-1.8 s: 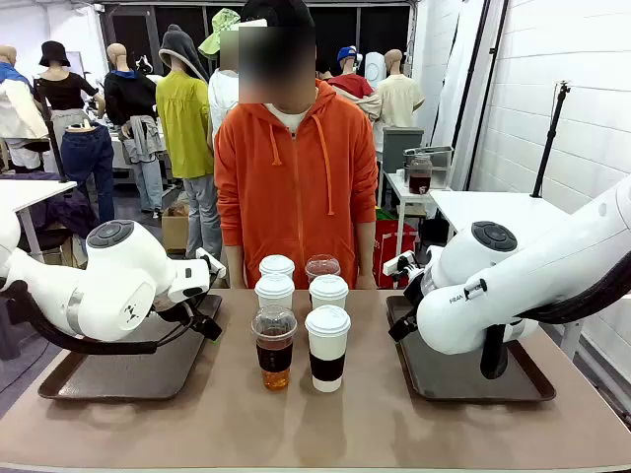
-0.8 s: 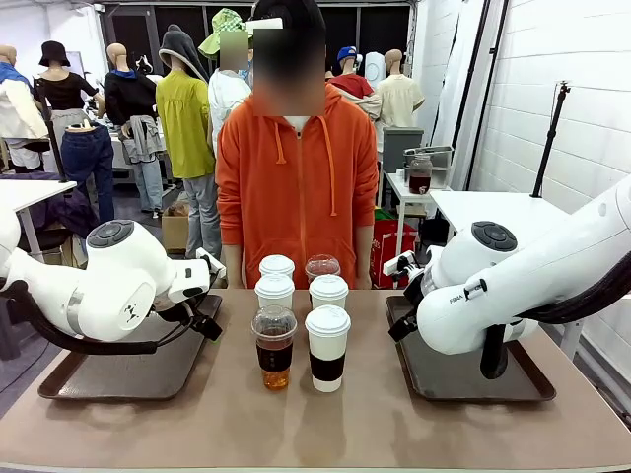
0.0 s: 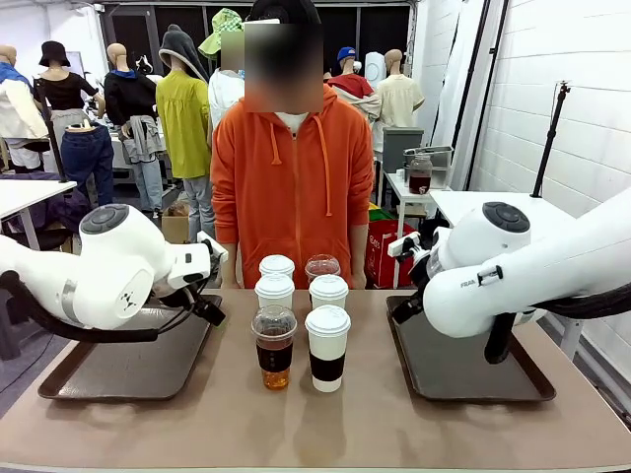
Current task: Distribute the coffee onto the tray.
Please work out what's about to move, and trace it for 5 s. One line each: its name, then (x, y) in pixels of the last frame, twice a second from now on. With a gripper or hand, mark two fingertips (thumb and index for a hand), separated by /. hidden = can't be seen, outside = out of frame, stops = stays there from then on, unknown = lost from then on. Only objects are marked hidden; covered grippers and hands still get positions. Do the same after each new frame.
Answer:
white paper cup with black sleeve: (278, 289) (278, 289) (278, 289) (278, 289) (278, 289) (278, 289) (279, 289) (279, 289) (277, 287) (263, 274) (239, 260)
hand on the left: (239, 292)/(234, 304) (245, 291)/(240, 303) (247, 292)/(243, 304) (252, 291)/(247, 303) (257, 290)/(252, 302) (261, 285)/(254, 298) (276, 272)/(259, 287) (291, 260)/(264, 275) (291, 255)/(264, 272) (278, 242)/(250, 259) (255, 228)/(222, 243)
hand on the right: (351, 289)/(356, 301) (355, 293)/(360, 305) (358, 294)/(363, 305) stops
robot's left gripper: (224, 326)/(197, 308) (225, 304)/(196, 285) (224, 299)/(195, 282) (230, 283)/(204, 266) (225, 271)/(204, 257) stops
robot's right gripper: (425, 302)/(396, 320) (421, 285)/(393, 304) (423, 283)/(396, 303) (425, 263)/(401, 283) (417, 258)/(400, 277) (415, 262)/(399, 281) (416, 261)/(400, 280) (416, 260)/(400, 279) (428, 256)/(412, 274) (455, 264)/(445, 286) (469, 263)/(470, 287)

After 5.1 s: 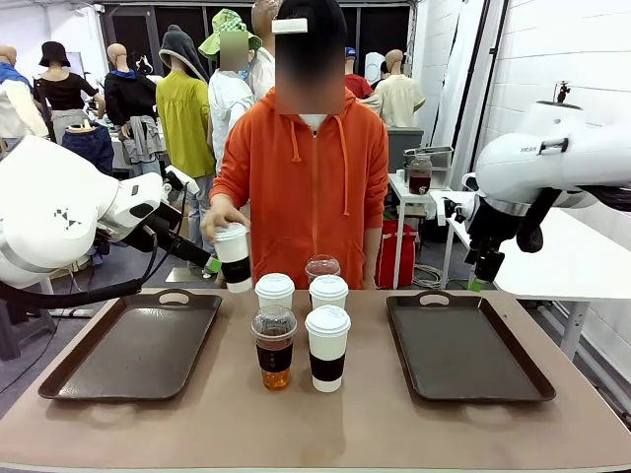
white paper cup with black sleeve: (234, 257) (172, 259) (138, 267) (130, 280) (127, 283) stops
hand on the left: (249, 226)/(216, 239) (192, 229)/(160, 236) (156, 240)/(122, 246) (158, 254)/(125, 261) (214, 263)/(192, 273) (270, 272)/(259, 286) (264, 290)/(258, 302) (265, 290)/(259, 302) (265, 291)/(259, 303) (262, 289)/(256, 301) (259, 287)/(254, 300)
robot's right gripper: (470, 264)/(472, 288) (469, 265)/(473, 288) (469, 264)/(473, 286) (468, 264)/(473, 286) (456, 262)/(463, 283) (437, 260)/(443, 280) (416, 263)/(422, 283) (409, 270)/(415, 288) (409, 270)/(416, 288) (402, 274)/(408, 292) (391, 277)/(398, 295)

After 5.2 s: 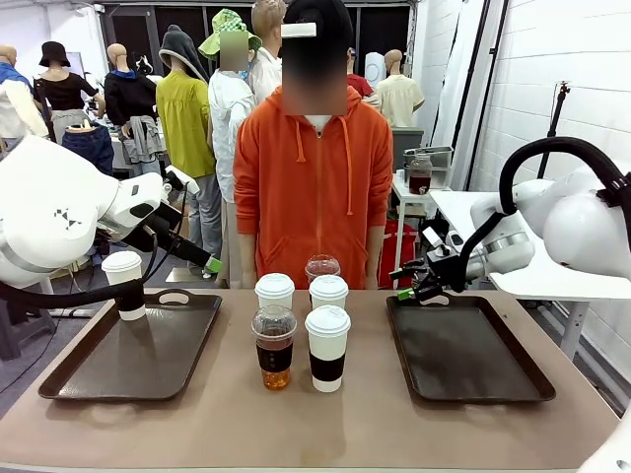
white paper cup with black sleeve: (328, 312) (328, 312) (328, 312) (328, 312) (329, 311) (324, 286) (312, 227) (296, 211) (278, 225) (251, 240) (216, 255)
hand on the left: (257, 287)/(252, 300) (254, 281)/(249, 295) (260, 277)/(253, 292) (259, 278)/(253, 293) (258, 278)/(252, 293) (265, 256)/(259, 265) (283, 202)/(276, 196) (285, 186)/(277, 183) (276, 196)/(266, 207) (257, 208)/(242, 223) (227, 222)/(204, 232)
hand on the right: (364, 290)/(369, 302) (361, 286)/(365, 299) (350, 254)/(358, 263) (326, 250)/(339, 265) (314, 273)/(333, 296) (310, 248)/(328, 270) (303, 189)/(313, 204) (304, 175)/(307, 193) (310, 191)/(307, 217) (346, 250)/(346, 269) (366, 285)/(371, 298)
robot's right gripper: (391, 279)/(399, 296) (390, 286)/(398, 302) (386, 287)/(394, 301) (375, 284)/(383, 298) (357, 283)/(363, 297) (377, 278)/(383, 292) (389, 280)/(394, 294) (389, 280)/(394, 293) (389, 280)/(395, 293) (377, 277)/(381, 290) (360, 283)/(363, 296)

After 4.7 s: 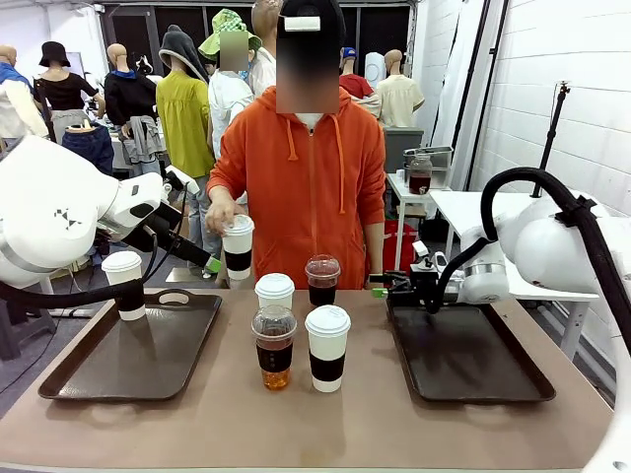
white paper cup with black sleeve: (238, 246) (201, 260) (146, 284) (111, 300) (107, 304) stops
hand on the left: (246, 214)/(229, 228) (214, 228)/(187, 235) (165, 256)/(129, 260) (150, 264)/(113, 269) (184, 241)/(161, 250) (224, 247)/(210, 258) (256, 275)/(247, 286) (263, 274)/(254, 288) stops
robot's right gripper: (371, 279)/(374, 292) (354, 284)/(357, 297) (354, 285)/(357, 297) (353, 285)/(356, 298) (347, 285)/(349, 298) (338, 281)/(340, 294) (329, 281)/(331, 292) (324, 285)/(328, 296) (313, 287)/(317, 298) (306, 295)/(310, 305) (303, 296)/(306, 303)

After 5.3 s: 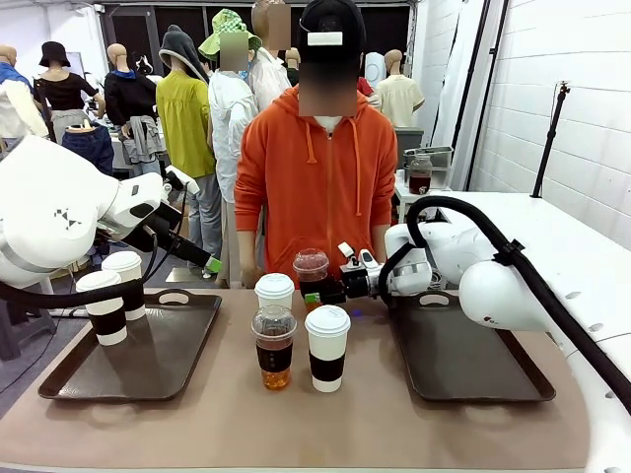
white paper cup with black sleeve: (276, 310) (276, 310) (276, 310) (276, 310) (276, 310) (276, 310) (272, 301) (246, 269) (215, 268) (188, 270) (179, 278)
clear plastic cup of coffee: (314, 282) (326, 263) (356, 258) (376, 255) (378, 256) (392, 260) (411, 270) (415, 279) (416, 285) (417, 290) (417, 290)
hand on the left: (259, 277)/(252, 290) (256, 276)/(250, 290) (258, 268)/(251, 281) (279, 248)/(267, 257) (297, 270)/(265, 283) (295, 280)/(268, 294) (290, 269)/(263, 281) (263, 234)/(233, 243) (234, 237)/(204, 243) (208, 242)/(179, 245) (197, 249)/(168, 253)
hand on the right: (374, 288)/(379, 301) (366, 285)/(371, 298) (360, 280)/(365, 293) (359, 276)/(364, 289) (359, 278)/(364, 291) (363, 282)/(369, 295) (364, 284)/(369, 297) stops
robot's right gripper: (302, 291)/(305, 299) (313, 273)/(317, 282) (346, 268)/(350, 279) (361, 264)/(366, 274) (363, 267)/(368, 276) (380, 271)/(384, 281) (397, 280)/(401, 289) (401, 289)/(405, 298) (404, 296)/(408, 305) stops

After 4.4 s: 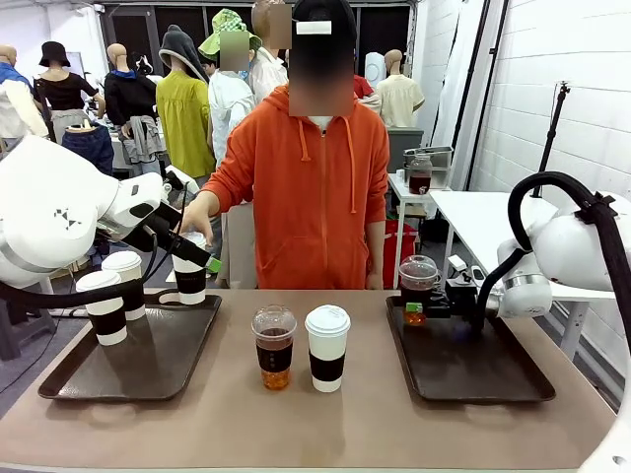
white paper cup with black sleeve: (190, 268) (181, 276) (171, 284) stops
hand on the left: (210, 240)/(181, 243) (199, 247)/(170, 251) (189, 254)/(159, 259) (264, 251)/(247, 255) (264, 287)/(256, 298) (266, 288)/(259, 301) (265, 288)/(258, 301) (263, 288)/(256, 301) (255, 287)/(249, 300) (249, 291)/(243, 303) (247, 291)/(241, 303)
hand on the right: (367, 286)/(372, 299) (368, 286)/(373, 299) (368, 287)/(373, 299) (370, 287)/(375, 300) (376, 289)/(381, 302) (378, 290)/(383, 302) (377, 289)/(382, 302) (374, 289)/(379, 302) (364, 286)/(369, 299) (367, 285)/(373, 294) (354, 269)/(360, 278)
robot's right gripper: (402, 298)/(406, 307) (403, 298)/(406, 307) (403, 299)/(406, 308) (404, 299)/(408, 310) (409, 298)/(413, 310) (421, 299)/(424, 310) (442, 299)/(443, 310) (442, 301)/(443, 311) (442, 300)/(443, 311) (447, 296)/(451, 307) (447, 304)/(455, 317)

